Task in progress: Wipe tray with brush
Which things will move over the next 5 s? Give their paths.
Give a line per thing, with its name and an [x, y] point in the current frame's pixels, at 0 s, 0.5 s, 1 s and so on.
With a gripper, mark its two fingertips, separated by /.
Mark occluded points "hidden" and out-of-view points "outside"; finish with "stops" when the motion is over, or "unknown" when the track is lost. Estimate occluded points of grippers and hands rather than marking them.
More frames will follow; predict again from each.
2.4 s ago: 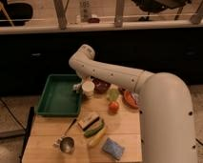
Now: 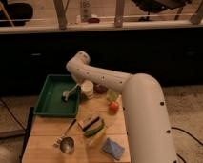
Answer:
white dish brush: [72, 90] [72, 90] [73, 90] [70, 90] [68, 92] [70, 90] [67, 88] [62, 91] [63, 90] [66, 89] [62, 90]
white paper cup: [88, 89] [88, 89] [89, 91] [94, 94] [95, 94] stops
robot's right gripper: [79, 85]/[78, 84] [79, 85]/[78, 84] [80, 85]/[79, 84] [76, 84]/[75, 83] [72, 85]/[71, 85] [77, 85]/[76, 84] [72, 81]/[71, 80] [65, 84]/[63, 84] [73, 86]/[72, 85] [76, 81]/[75, 80] [66, 85]/[64, 84]

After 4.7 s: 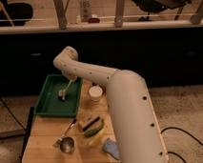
white dish brush: [67, 88] [62, 92] [69, 91] [71, 88] [63, 91] [66, 91] [73, 90] [70, 89] [64, 90] stops
robot's right gripper: [71, 82]/[70, 81] [65, 86]/[64, 85] [76, 85]/[75, 84] [77, 81]/[76, 80] [65, 84]/[64, 83] [69, 86]/[67, 85] [79, 83]/[78, 82] [72, 82]/[71, 81] [68, 84]/[66, 83] stops

